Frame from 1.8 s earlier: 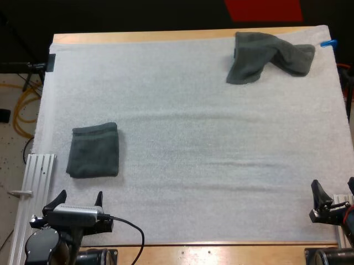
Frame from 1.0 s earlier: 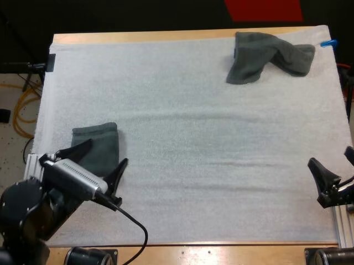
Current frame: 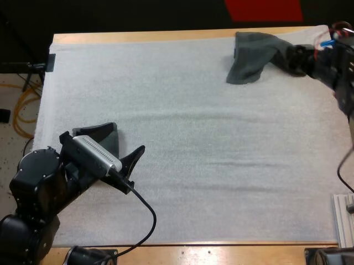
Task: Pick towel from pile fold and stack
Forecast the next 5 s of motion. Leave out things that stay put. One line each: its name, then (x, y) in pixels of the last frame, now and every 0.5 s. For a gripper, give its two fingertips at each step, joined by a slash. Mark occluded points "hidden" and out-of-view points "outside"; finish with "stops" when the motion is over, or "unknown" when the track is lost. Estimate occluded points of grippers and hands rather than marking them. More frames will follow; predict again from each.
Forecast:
dark gray towel: (267, 57) (267, 57) (267, 57) (266, 56) (268, 51) (291, 74) (285, 131) (236, 150) (203, 153) (192, 151) (191, 149)
robot's left gripper: (114, 129)/(141, 147) (114, 130)/(141, 147) (114, 130)/(141, 147) (114, 130)/(141, 147) (114, 130)/(141, 147) (115, 138)/(142, 155) (115, 147)/(141, 163) (116, 148)/(142, 164) (116, 148)/(142, 164) (116, 158)/(142, 173) (121, 161)/(145, 175)
robot's right gripper: (292, 51)/(322, 49) (290, 43)/(315, 53) (294, 54)/(315, 69) (298, 60)/(303, 64) (299, 26)/(299, 26) (325, 32)/(326, 32) (301, 104)/(302, 104) (206, 135)/(207, 135) (180, 140)/(196, 128) (206, 146)/(228, 124) (238, 132)/(262, 118)

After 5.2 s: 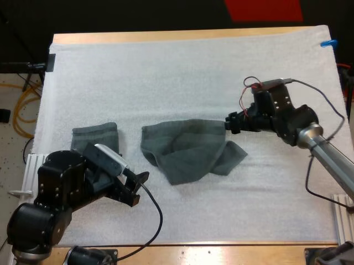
dark gray towel: (191, 149) (191, 149) (191, 149) (196, 151) (200, 153) (202, 154) (202, 155) (202, 155) (203, 156) (203, 149) (206, 129)
robot's left gripper: (123, 158)/(147, 171) (123, 158)/(147, 171) (123, 158)/(147, 171) (123, 158)/(147, 171) (134, 137)/(158, 147) (149, 117)/(172, 123) (154, 106)/(176, 111) (162, 122)/(184, 127) (174, 124)/(183, 126) (179, 124)/(179, 124) (158, 84)/(159, 85)
robot's right gripper: (232, 122)/(255, 108) (223, 121)/(239, 112) (218, 128)/(232, 120) (220, 128)/(226, 125) (240, 138)/(240, 137) (244, 140)/(245, 139) (244, 140)/(245, 139) (243, 140)/(244, 140) (238, 143)/(239, 142) (241, 140)/(242, 139) (248, 92)/(249, 91)

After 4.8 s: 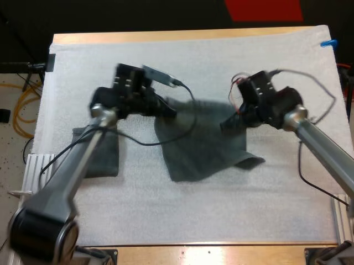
dark gray towel: (203, 139) (209, 115) (208, 129) (205, 149) (201, 162) (200, 159) stops
robot's left gripper: (170, 98)/(171, 98) (163, 92)/(163, 92) (159, 147)/(160, 147) (158, 152)/(158, 152) (167, 112)/(168, 112) (163, 108)/(163, 108) (154, 92)/(173, 98) (132, 85)/(155, 93) (102, 142)/(127, 151) (109, 176)/(131, 183) (120, 182)/(140, 189)
robot's right gripper: (245, 113)/(246, 112) (252, 92)/(253, 91) (252, 149)/(253, 148) (246, 153)/(247, 152) (243, 117)/(243, 116) (238, 110)/(239, 110) (230, 108)/(248, 95) (249, 94)/(274, 80) (277, 131)/(306, 121) (282, 191)/(307, 183) (249, 195)/(268, 193)

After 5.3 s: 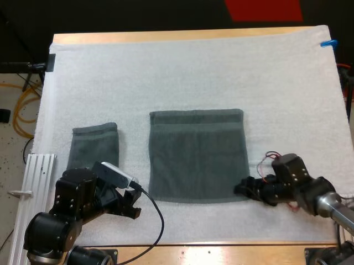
dark gray towel: (199, 157) (199, 157) (199, 157) (199, 157) (199, 160) (200, 162) (199, 159) (199, 149) (200, 145) stops
robot's left gripper: (121, 180)/(141, 188) (123, 180)/(143, 187) (139, 179)/(158, 181) (157, 190)/(173, 188) (163, 189)/(171, 188) (163, 201)/(164, 201) (172, 176)/(172, 176) (176, 158)/(176, 158) (165, 146)/(165, 146) (157, 142)/(157, 142) (149, 140)/(164, 137)
robot's right gripper: (238, 192)/(255, 192) (240, 190)/(243, 190) (242, 190)/(242, 190) (242, 190)/(242, 190) (242, 190)/(242, 190) (241, 193)/(242, 193) (241, 176)/(241, 176) (238, 161)/(239, 161) (249, 148)/(249, 148) (242, 145)/(242, 145) (239, 135)/(239, 135)

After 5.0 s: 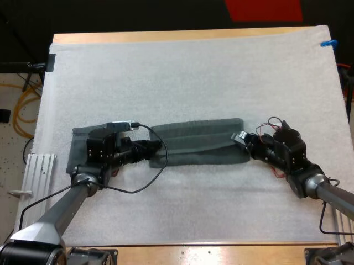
robot's left gripper: (149, 140)/(164, 137) (153, 124)/(167, 123) (145, 116)/(162, 120) (122, 142)/(144, 149) (124, 152)/(145, 158) stops
robot's right gripper: (239, 135)/(239, 135) (230, 133)/(243, 134) (219, 109)/(233, 106) (244, 111)/(245, 111) (224, 136)/(224, 136) (213, 144)/(213, 144) (209, 151)/(209, 151) (205, 124)/(205, 124) (193, 88)/(196, 86) (209, 85)/(235, 68) (272, 77)/(304, 66)

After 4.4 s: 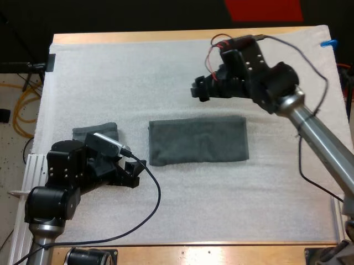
dark gray towel: (199, 140) (199, 140) (199, 140) (199, 140) (199, 140) (219, 141) (245, 141) (250, 142) (236, 143) (231, 143) (232, 143)
robot's left gripper: (124, 152)/(145, 159) (125, 153)/(146, 159) (125, 153)/(146, 159) (125, 153)/(146, 159) (125, 153)/(146, 159) (126, 153)/(147, 160) (134, 156)/(152, 163) (134, 156)/(153, 163) (134, 156)/(153, 163) (134, 156)/(153, 163) (134, 151)/(153, 159)
robot's right gripper: (200, 85)/(225, 69) (260, 78)/(292, 66) (293, 99)/(322, 96) (266, 130)/(288, 131) (229, 133)/(249, 132) (232, 138)/(236, 138) (276, 137)/(277, 136) (271, 132)/(272, 132) (232, 135)/(232, 135) (217, 137)/(228, 138) (220, 126)/(237, 118)

